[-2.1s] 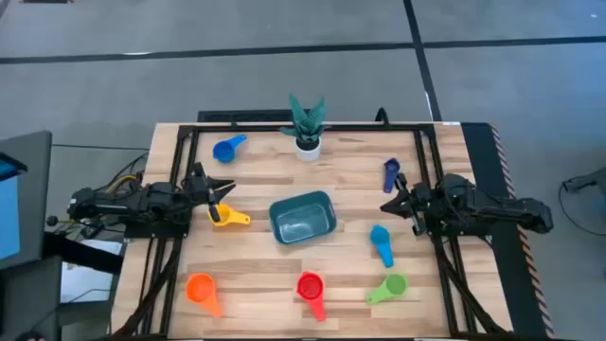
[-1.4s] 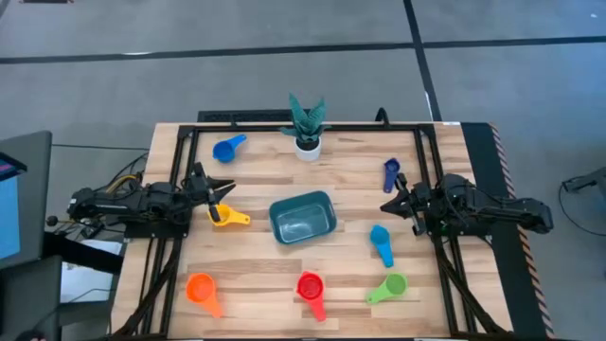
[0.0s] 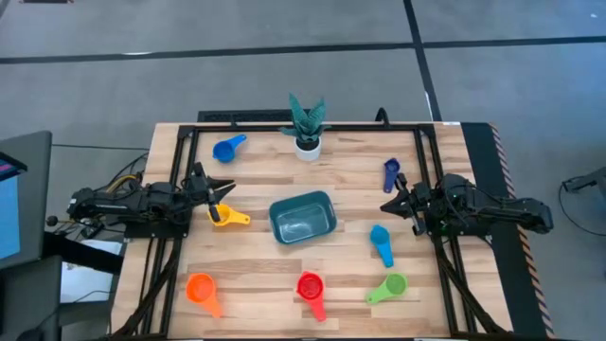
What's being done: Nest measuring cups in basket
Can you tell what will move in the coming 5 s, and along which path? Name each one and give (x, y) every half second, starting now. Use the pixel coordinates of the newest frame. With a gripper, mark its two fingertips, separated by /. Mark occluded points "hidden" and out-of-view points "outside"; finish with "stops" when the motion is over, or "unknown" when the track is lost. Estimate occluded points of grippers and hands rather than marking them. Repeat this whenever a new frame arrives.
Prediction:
robot's left gripper: (234, 181)/(235, 184) (234, 181)/(235, 184) (232, 178)/(234, 181) (232, 177)/(233, 180) (232, 177)/(234, 180) (234, 180)/(235, 183) (233, 170)/(234, 173) (225, 162)/(230, 166) (228, 167)/(233, 172) (241, 203)/(241, 207) (240, 225)/(241, 230)
robot's right gripper: (381, 210)/(380, 207) (381, 210)/(380, 208) (381, 210)/(380, 207) (382, 202)/(381, 199) (382, 179)/(382, 177) (383, 175)/(383, 172) (388, 164)/(390, 160) (397, 150)/(399, 148) (396, 150)/(399, 148) (392, 148)/(396, 145) (370, 174)/(375, 167)

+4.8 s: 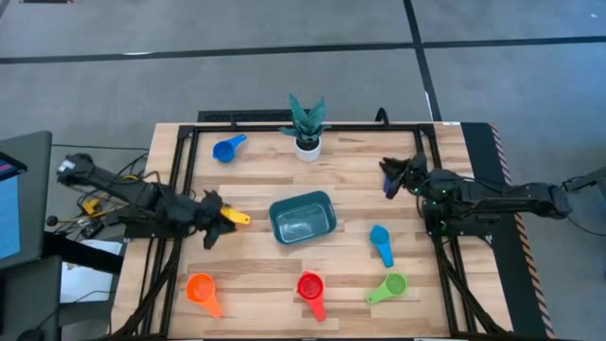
red measuring cup: (312, 293) (312, 293) (312, 293) (312, 293) (311, 292) (309, 292) (306, 291) (281, 293) (223, 295) (208, 294) (200, 293)
robot's left gripper: (237, 226)/(237, 231) (265, 237)/(266, 242) (293, 253)/(295, 257) (308, 263)/(311, 268) (297, 269)/(304, 279) (298, 269)/(305, 280) (293, 274)/(298, 281) (280, 272)/(280, 273) (212, 281)/(212, 281) (187, 276)/(187, 276) (184, 276)/(184, 276)
robot's right gripper: (378, 164)/(382, 159) (362, 187)/(368, 178) (362, 190)/(368, 183) (360, 194)/(366, 188) stops

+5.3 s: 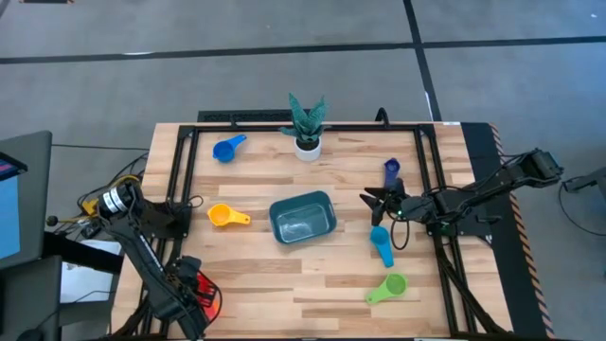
red measuring cup: (201, 293) (201, 295) (200, 295) (201, 294) (200, 291) (199, 288) (201, 286) (205, 286) (208, 285) stops
robot's left gripper: (179, 277)/(183, 278) (180, 286)/(190, 290) (195, 323)/(199, 326) (212, 325)/(214, 327) (219, 318)/(220, 320) (224, 300)/(225, 303) (198, 280)/(199, 282) (192, 275)/(194, 277) (208, 276)/(209, 278) (216, 265)/(217, 267) (249, 192)/(249, 193)

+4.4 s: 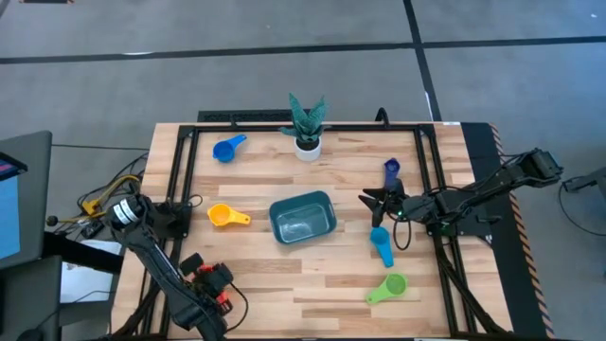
blue measuring cup: (228, 149) hidden hidden (228, 149) (228, 149) (229, 149) (229, 166) (236, 209) (221, 266) (211, 287) (210, 291)
robot's left gripper: (211, 270)/(213, 272) (246, 209)/(247, 210) (233, 147)/(239, 150) (217, 142)/(230, 144) (212, 142)/(222, 144) (218, 150)/(219, 150) (218, 161)/(218, 161) (230, 198)/(230, 198) (215, 251)/(215, 251) (210, 272)/(210, 272) (213, 271)/(212, 274)

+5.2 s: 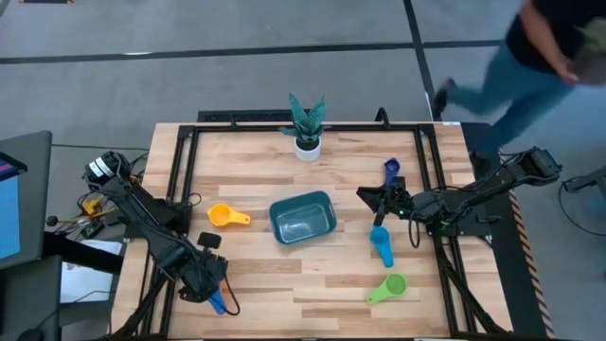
yellow measuring cup: (227, 216) (227, 216) (227, 216) (227, 216) (227, 216) (227, 216) (228, 216) (230, 237) (225, 263) (220, 288) (218, 291)
robot's left gripper: (213, 270)/(212, 274) (229, 224)/(230, 226) (224, 203)/(226, 206) (221, 190)/(226, 198) (216, 199)/(221, 206) (215, 205)/(219, 209) (219, 206)/(220, 206) (226, 223)/(226, 223) (213, 253)/(213, 254) (215, 274)/(215, 274) (206, 276)/(206, 276)
robot's right gripper: (356, 192)/(358, 188) (356, 192)/(358, 188) (356, 197)/(358, 193) (355, 196)/(356, 192) (348, 209)/(349, 202) (345, 202)/(348, 194) (346, 200)/(348, 196) (346, 201)/(347, 197) (346, 197)/(347, 194) (342, 193)/(343, 191) (340, 196)/(340, 193)

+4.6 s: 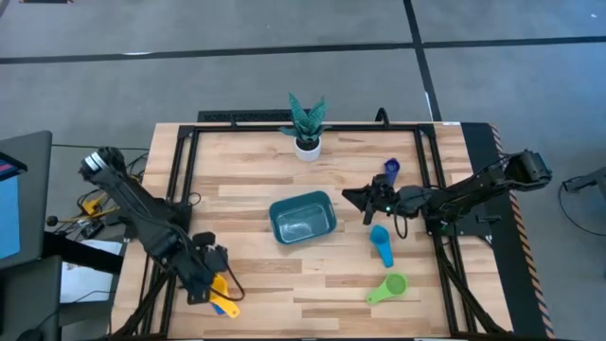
yellow measuring cup: (219, 294) (217, 291) (216, 288) (215, 283) (211, 286) (208, 291) stops
robot's left gripper: (217, 277)/(217, 277) (207, 274)/(207, 274) (210, 271)/(210, 272) (211, 266)/(211, 266) (207, 272)/(207, 273) (206, 276)/(206, 277) (209, 269)/(209, 276) (206, 326)/(205, 328) (210, 333)/(210, 333) (219, 315)/(219, 315) (242, 287)/(242, 287)
robot's right gripper: (341, 194)/(342, 191) (340, 198)/(340, 195) (340, 196)/(340, 194) (340, 198)/(340, 196) (340, 198)/(340, 195) (340, 199)/(340, 197) (338, 198)/(339, 196) (335, 214)/(335, 211) (335, 216)/(336, 213) (334, 216)/(335, 212) (349, 213)/(350, 210)

